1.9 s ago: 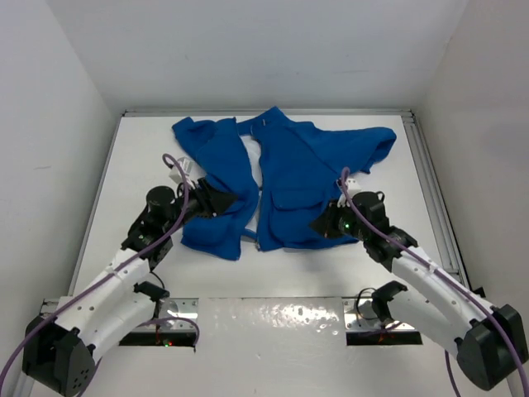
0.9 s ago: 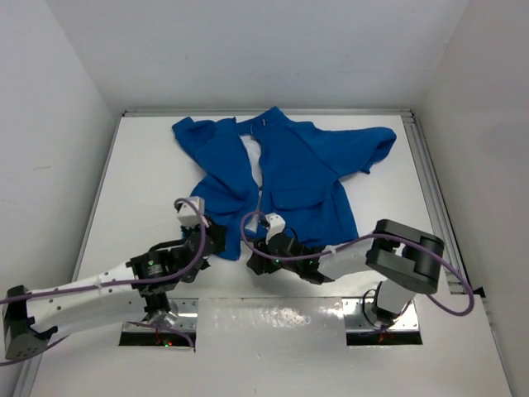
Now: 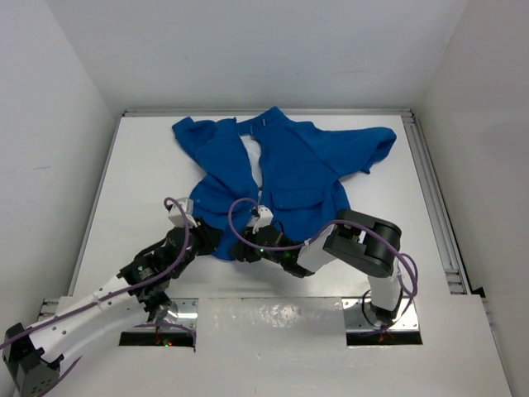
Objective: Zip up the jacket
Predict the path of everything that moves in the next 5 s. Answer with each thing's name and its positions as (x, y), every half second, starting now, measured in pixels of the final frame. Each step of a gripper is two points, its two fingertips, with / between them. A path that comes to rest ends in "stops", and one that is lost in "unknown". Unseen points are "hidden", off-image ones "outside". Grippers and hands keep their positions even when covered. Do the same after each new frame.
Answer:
robot's left gripper: (215, 230)/(220, 229) (215, 232)/(226, 231) (223, 232)/(239, 232) (233, 236)/(246, 237) (239, 238)/(247, 239) (245, 238)/(247, 238) (237, 221)/(239, 221) (233, 217)/(235, 217) (234, 222)/(236, 222) (236, 223)/(238, 223) (238, 226)/(240, 226)
robot's right gripper: (230, 250)/(235, 249) (241, 239)/(241, 239) (250, 233)/(250, 233) (250, 237)/(250, 237) (250, 236)/(250, 236) (251, 236)/(251, 236) (255, 231)/(263, 227) (275, 247)/(279, 246) (264, 243)/(274, 240) (266, 242)/(271, 240) (271, 240)/(273, 240)

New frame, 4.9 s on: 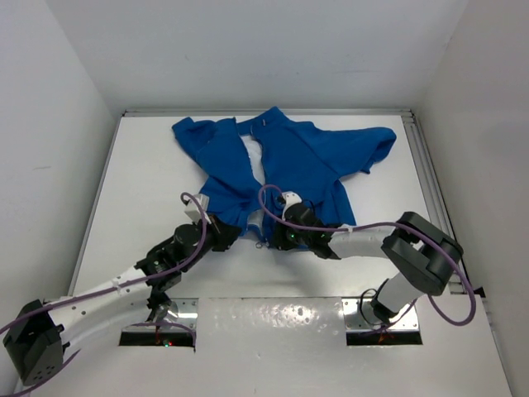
blue jacket: (279, 178) (279, 178) (278, 179) (278, 181) (278, 181) (278, 182) (276, 188) stops
robot's left gripper: (237, 226)/(239, 226) (240, 226)/(242, 226) (245, 215)/(247, 215) (253, 210)/(255, 210) (255, 211)/(256, 211) (256, 213)/(257, 213) (238, 199)/(240, 199) (243, 207)/(244, 207) (246, 210)/(247, 210) stops
robot's right gripper: (270, 242)/(273, 241) (275, 244)/(275, 244) (276, 226)/(276, 226) (272, 218)/(272, 218) (275, 219)/(275, 218) (275, 220)/(275, 220) (273, 213)/(273, 213) (266, 220)/(266, 220) stops

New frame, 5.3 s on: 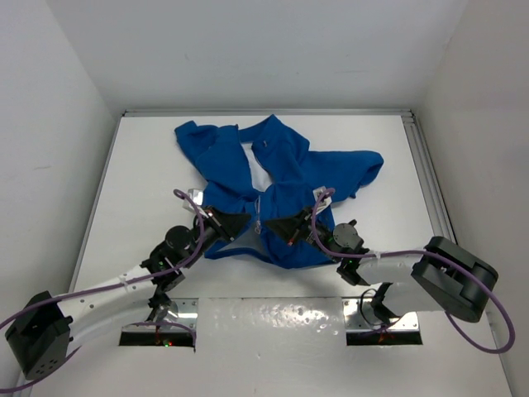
robot's left gripper: (248, 213)/(249, 213) (248, 214)/(249, 215) (248, 216)/(249, 216) (248, 217)/(249, 217) (243, 203)/(245, 203) (244, 185)/(246, 186) stops
robot's right gripper: (265, 221)/(265, 221) (266, 219)/(266, 219) (266, 218)/(266, 217) (265, 215)/(265, 215) (265, 208)/(265, 208) (262, 196)/(263, 196) (265, 190)/(265, 190) stops

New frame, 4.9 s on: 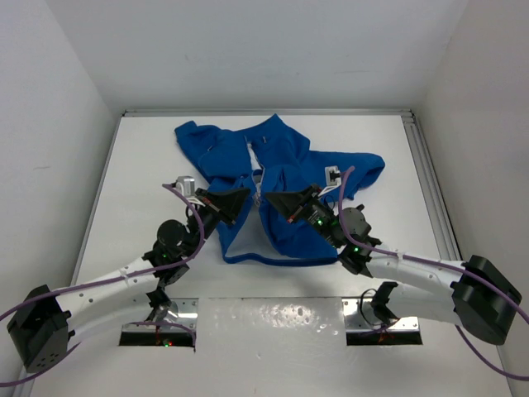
robot's left gripper: (247, 187)/(248, 188) (249, 190)/(251, 191) (249, 198)/(251, 199) (252, 205)/(253, 206) (253, 210)/(254, 210) (254, 216)/(255, 216) (255, 218)/(256, 218) (256, 220)/(257, 221) (257, 225)/(259, 225) (259, 233)/(261, 234) (259, 239)/(261, 240)
robot's right gripper: (266, 193)/(266, 193) (266, 193)/(266, 193) (263, 198)/(263, 198) (262, 201)/(262, 201) (264, 203)/(264, 203) (266, 202)/(266, 202) (268, 210)/(268, 210) (270, 211)/(270, 211) (266, 209)/(266, 209) (275, 213)/(282, 211) (285, 230)/(285, 230)

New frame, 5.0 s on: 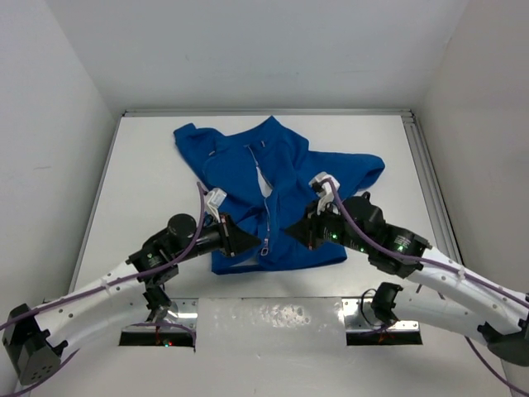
robot's left gripper: (259, 239)/(261, 240) (259, 241)/(261, 241) (259, 239)/(260, 239) (259, 239)/(260, 239) (258, 238)/(259, 239) (257, 239)/(258, 239) (256, 240)/(257, 241) (254, 242)/(256, 243) (254, 247)/(255, 247) stops
robot's right gripper: (285, 230)/(285, 230) (271, 276)/(277, 264) (267, 257)/(276, 245) (258, 259)/(267, 247) (255, 253)/(263, 243) (258, 247)/(264, 240) (261, 249)/(267, 242) (261, 256)/(267, 249) (260, 262)/(265, 254) (258, 257)/(264, 250) (259, 251)/(265, 246)

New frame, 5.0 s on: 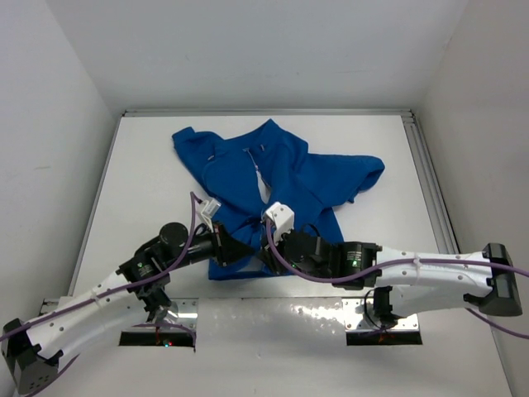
robot's right gripper: (258, 251)/(264, 246) (260, 251)/(275, 238) (266, 264)/(266, 264) (273, 266)/(279, 258) (268, 270)/(272, 262) (264, 272)/(267, 264) (259, 270)/(264, 260) (257, 269)/(261, 260) (256, 269)/(259, 262) (257, 268)/(258, 266) (263, 256)/(263, 256)

